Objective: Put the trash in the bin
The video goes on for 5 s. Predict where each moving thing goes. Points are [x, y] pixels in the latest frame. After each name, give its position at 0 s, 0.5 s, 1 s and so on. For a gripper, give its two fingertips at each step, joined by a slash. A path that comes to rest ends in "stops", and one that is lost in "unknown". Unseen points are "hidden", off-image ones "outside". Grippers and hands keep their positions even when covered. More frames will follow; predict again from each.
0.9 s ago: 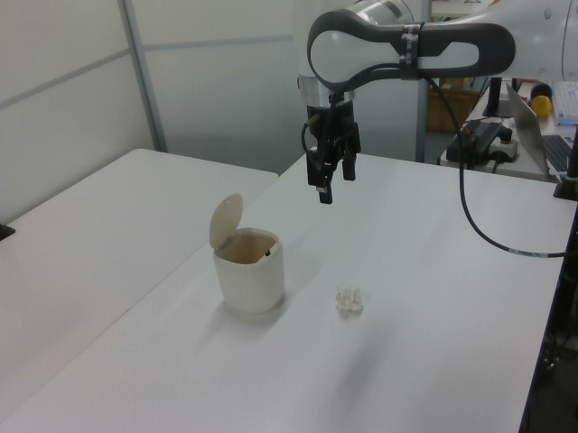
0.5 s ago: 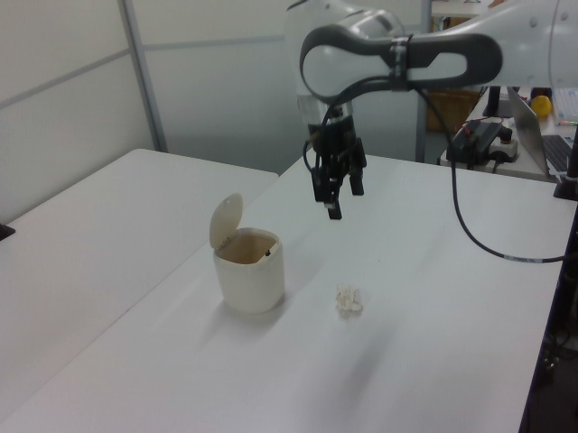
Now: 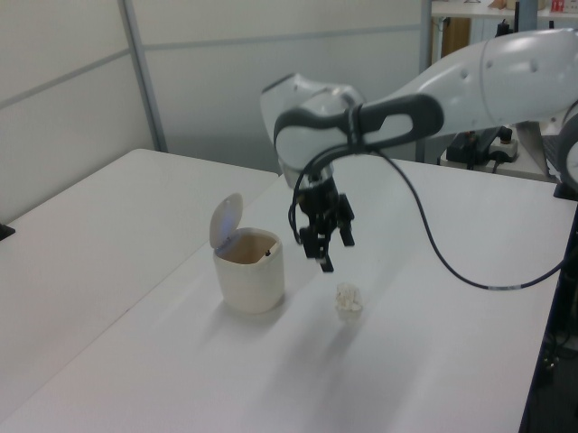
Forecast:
crumpled white paper: [349, 299] [349, 297] [351, 295] [353, 293] [353, 292] [353, 292] [357, 293] [358, 294] [359, 294] [359, 294] [343, 278]
gripper: [357, 244]/[336, 267] [361, 273]/[341, 298] [372, 277]/[353, 302] [366, 274]/[351, 293] [364, 258]/[345, 280] [366, 275]/[346, 298] [370, 284]/[356, 302] [361, 251]/[348, 265] [376, 271]/[358, 296] [382, 287]/[371, 306] [365, 274]/[358, 286]

